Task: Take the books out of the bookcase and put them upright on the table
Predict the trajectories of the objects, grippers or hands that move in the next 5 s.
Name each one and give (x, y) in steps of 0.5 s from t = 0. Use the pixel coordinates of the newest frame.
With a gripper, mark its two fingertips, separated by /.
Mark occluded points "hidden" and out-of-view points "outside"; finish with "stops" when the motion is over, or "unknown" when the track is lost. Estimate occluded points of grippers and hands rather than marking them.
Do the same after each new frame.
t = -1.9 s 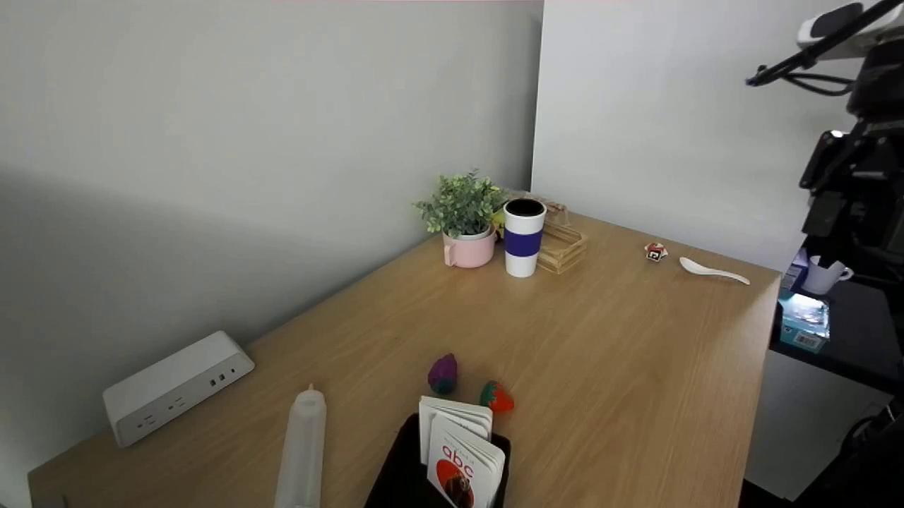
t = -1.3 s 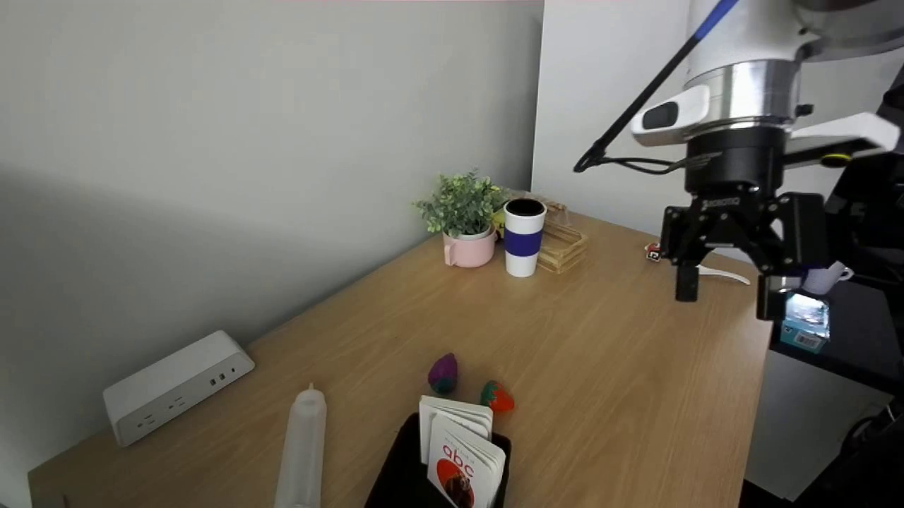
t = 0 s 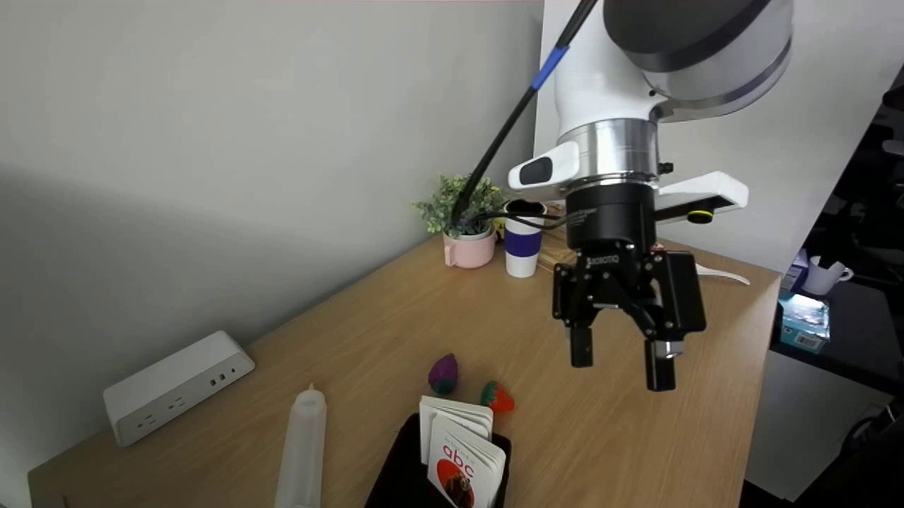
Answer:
gripper: (584, 364)/(658, 385) (520, 419)/(579, 448) (470, 411)/(500, 445) (466, 456)/(458, 507) (470, 472)/outside (490, 435)/(471, 502) (564, 432)/(529, 484) (569, 427)/(552, 483) (516, 428)/(509, 483) (500, 454)/outside (488, 460)/outside

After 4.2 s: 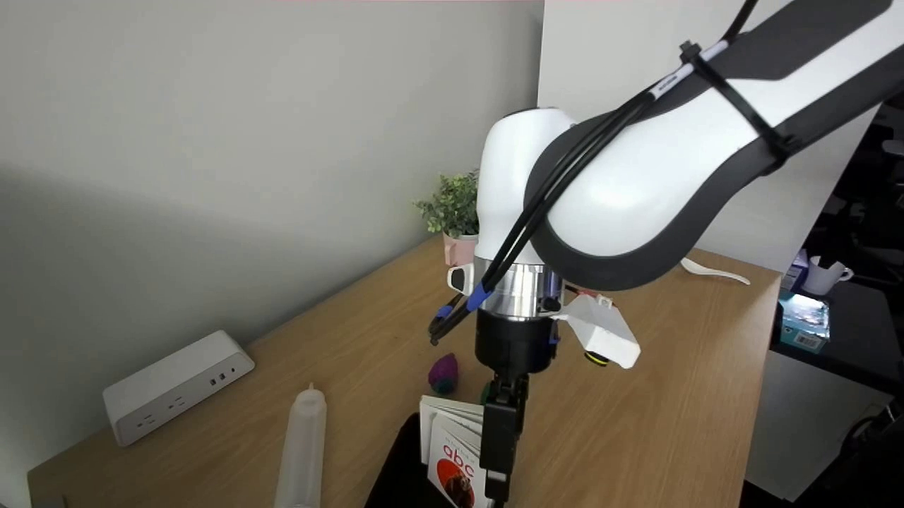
gripper: (508, 437)/(499, 492) (493, 460)/outside (488, 459)/outside (498, 456)/(454, 501) (513, 456)/(462, 502) (513, 458)/outside (526, 456)/outside (554, 437)/(470, 503) (535, 418)/(475, 485) (540, 429)/(482, 496) (543, 434)/(490, 502)

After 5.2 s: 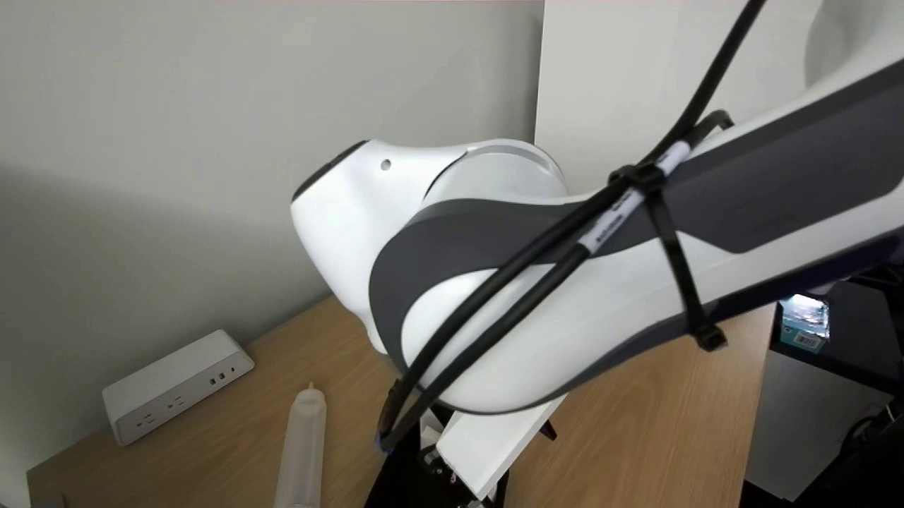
white abc board book: (460, 471) (460, 471) (460, 471) (460, 471) (460, 471) (460, 471) (460, 471) (460, 474) (458, 476) (450, 482) (431, 487)
gripper: (544, 435)/(492, 503) (541, 438)/(491, 507) (538, 440)/outside (532, 439)/outside (523, 427)/(491, 507) (522, 442)/outside (517, 457)/outside (509, 479)/outside (508, 489)/(502, 500) (505, 494)/(498, 506) (478, 477)/(469, 488)

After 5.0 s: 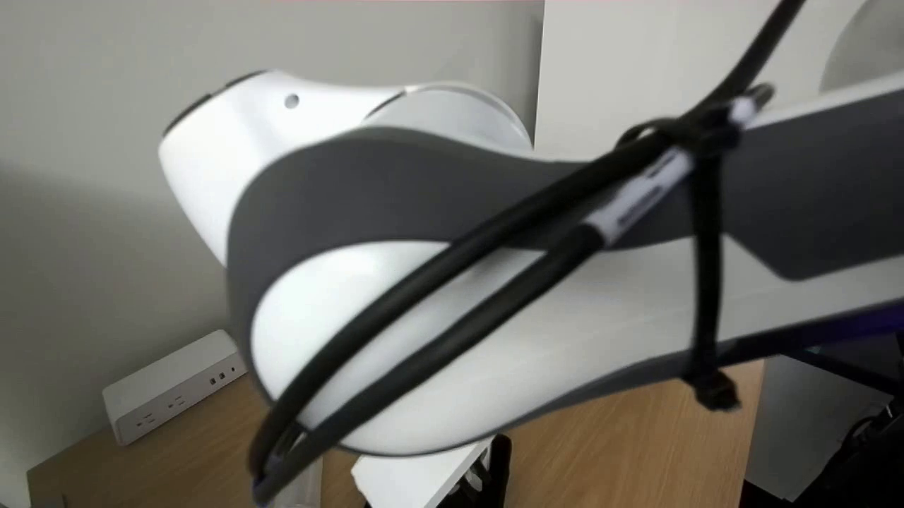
white abc board book: (431, 487) (439, 427) (447, 354) (489, 345) (495, 382) (504, 401) (509, 416) (507, 425) stops
gripper: (478, 477)/(469, 488) (459, 421)/(447, 432) (465, 365)/(452, 372) (518, 360)/(507, 367) (510, 402)/(502, 409) (535, 417)/(528, 425) (552, 411)/(535, 437) (557, 391)/(519, 445) (546, 373)/(493, 435) (528, 362)/(478, 426) (527, 361)/(482, 424)

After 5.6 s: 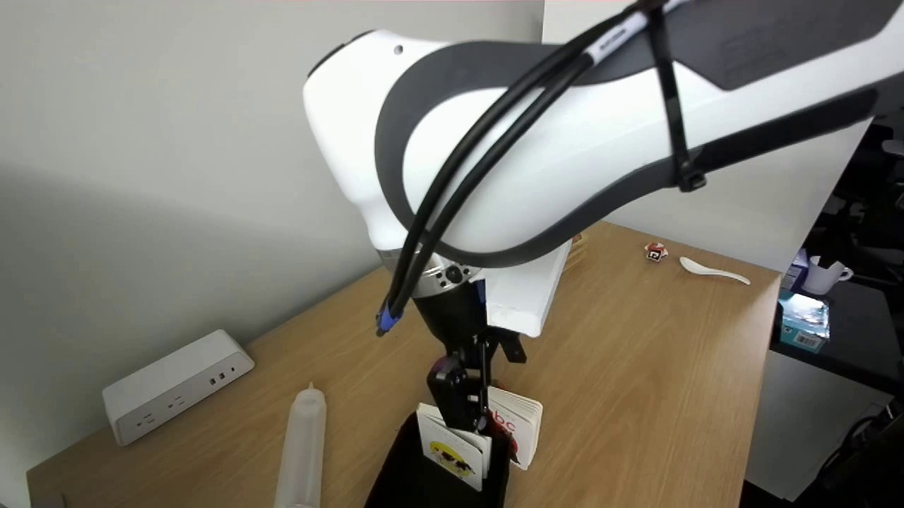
gripper: (515, 363)/(491, 429) (485, 364)/(481, 425) (460, 386)/(447, 447) (434, 399)/(394, 458) (439, 395)/(386, 449) (460, 386)/(410, 440) (454, 378)/(425, 440) (458, 371)/(448, 432) (471, 381)/(465, 444) stops

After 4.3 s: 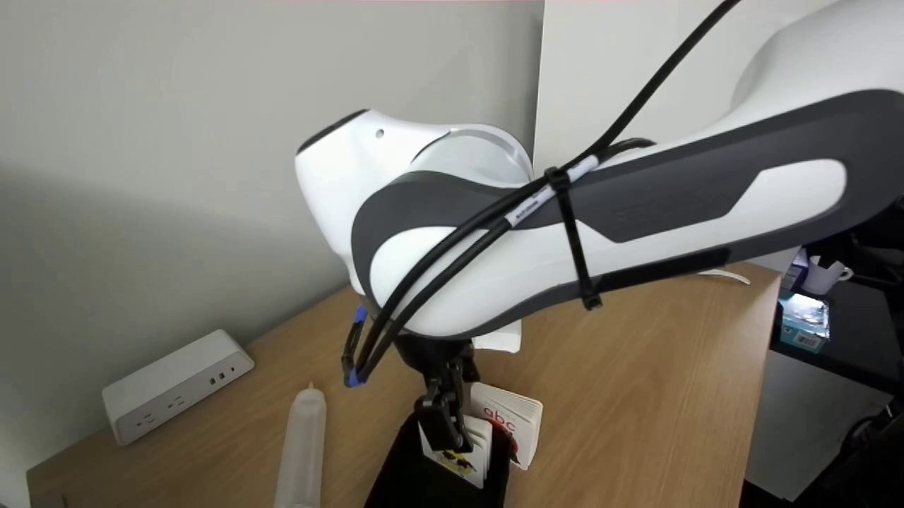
white board book with yellow sun: (456, 445) (456, 445) (456, 445) (456, 445) (456, 445) (453, 443) (442, 445) (429, 432) (428, 387) (473, 349) (509, 322)
gripper: (471, 383)/(465, 446) (469, 381)/(464, 444) (468, 381)/(473, 442) (470, 386)/(472, 448) (473, 402)/(455, 462) (472, 426)/(462, 453) (464, 437)/(459, 447) (447, 427)/(440, 438) (435, 383)/(425, 392) (471, 342)/(460, 348) (530, 318)/(520, 323)

